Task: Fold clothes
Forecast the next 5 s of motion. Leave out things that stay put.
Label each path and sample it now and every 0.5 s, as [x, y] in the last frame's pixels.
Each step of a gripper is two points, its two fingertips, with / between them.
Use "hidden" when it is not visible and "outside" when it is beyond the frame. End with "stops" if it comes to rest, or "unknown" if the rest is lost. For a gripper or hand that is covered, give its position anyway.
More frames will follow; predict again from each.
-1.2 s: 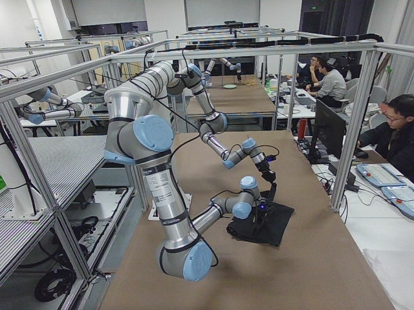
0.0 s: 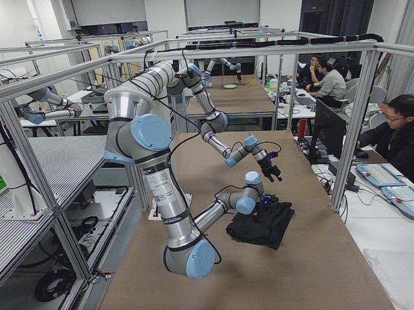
left gripper: [272, 182]/[281, 180] [270, 173]/[277, 173] [269, 172]/[277, 171] [269, 171]/[276, 171] [269, 171]/[277, 170] [270, 171]/[277, 170] [270, 171]/[277, 170] [270, 171]/[277, 171] [270, 170]/[277, 169] [270, 160]/[275, 159] [271, 150]/[274, 149]
right gripper: [257, 225]/[260, 220] [261, 219]/[264, 214] [273, 227]/[275, 221] [286, 238]/[287, 232] [287, 235]/[288, 229] [286, 230]/[288, 224] [274, 232]/[276, 226] [277, 238]/[278, 233] [284, 248]/[287, 243] [305, 271]/[309, 266] [326, 294]/[332, 288]

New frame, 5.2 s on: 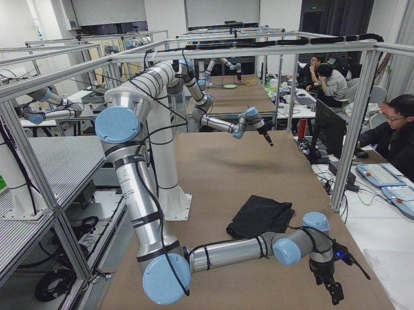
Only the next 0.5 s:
left gripper: [271, 146]/[273, 145] [264, 134]/[266, 132]

